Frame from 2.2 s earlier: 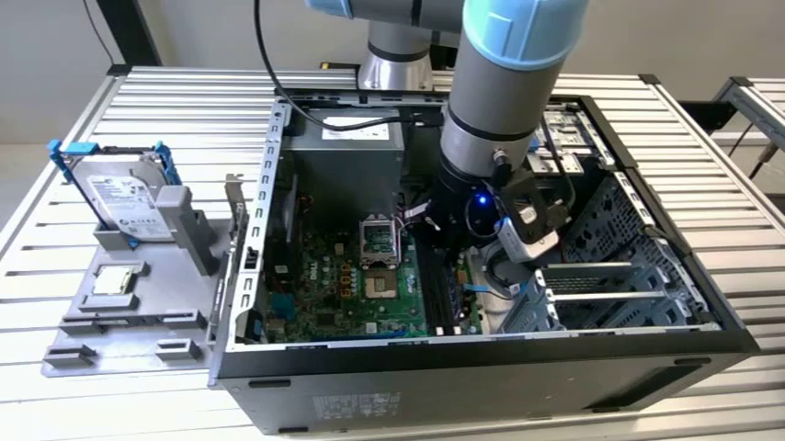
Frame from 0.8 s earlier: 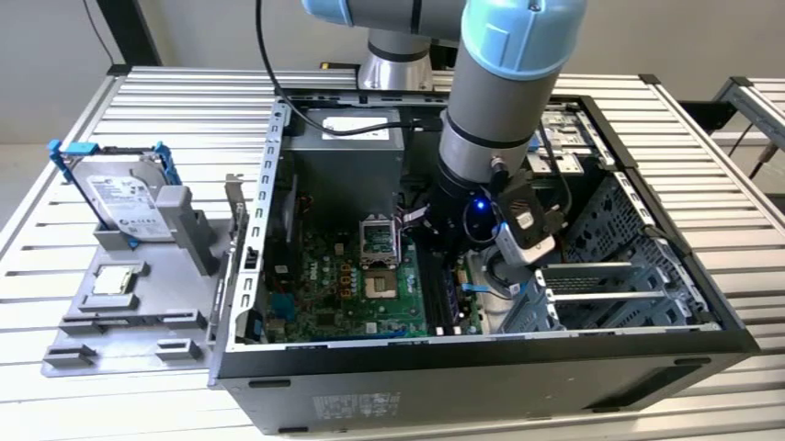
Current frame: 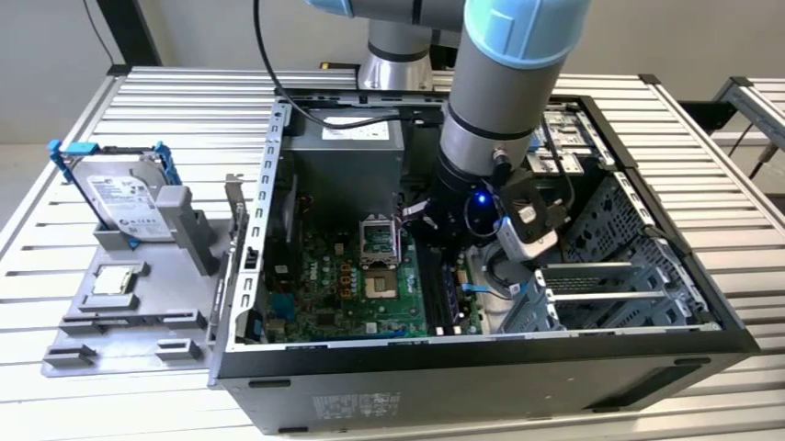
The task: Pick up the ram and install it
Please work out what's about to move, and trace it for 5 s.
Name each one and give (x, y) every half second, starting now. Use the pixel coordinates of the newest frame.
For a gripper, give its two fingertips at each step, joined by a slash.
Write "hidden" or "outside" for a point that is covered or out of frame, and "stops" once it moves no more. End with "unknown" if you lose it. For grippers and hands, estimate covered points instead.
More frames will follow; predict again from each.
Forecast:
black robot gripper: (437, 269)/(455, 269) (437, 265)/(456, 265) (437, 261)/(457, 261) (437, 257)/(458, 257) (437, 253)/(459, 253) stops

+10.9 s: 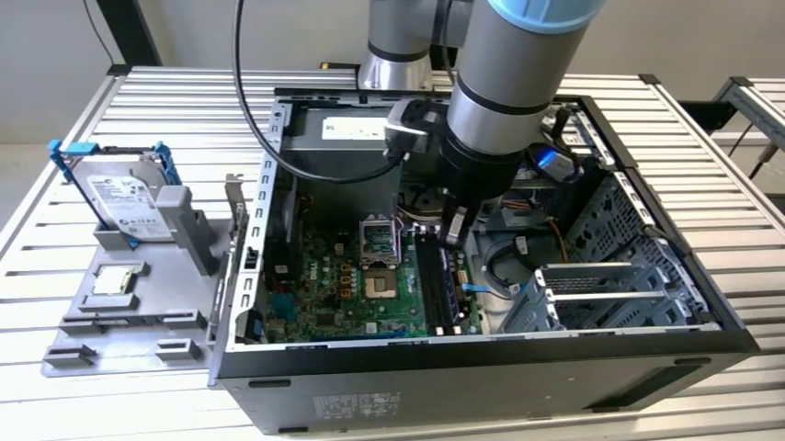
black robot gripper: (446, 258)/(453, 243) (447, 258)/(451, 243) (449, 258)/(450, 243) (450, 258)/(450, 243) (450, 259)/(449, 243) (452, 262)/(450, 246) (453, 265)/(451, 249) (455, 268)/(452, 252) stops

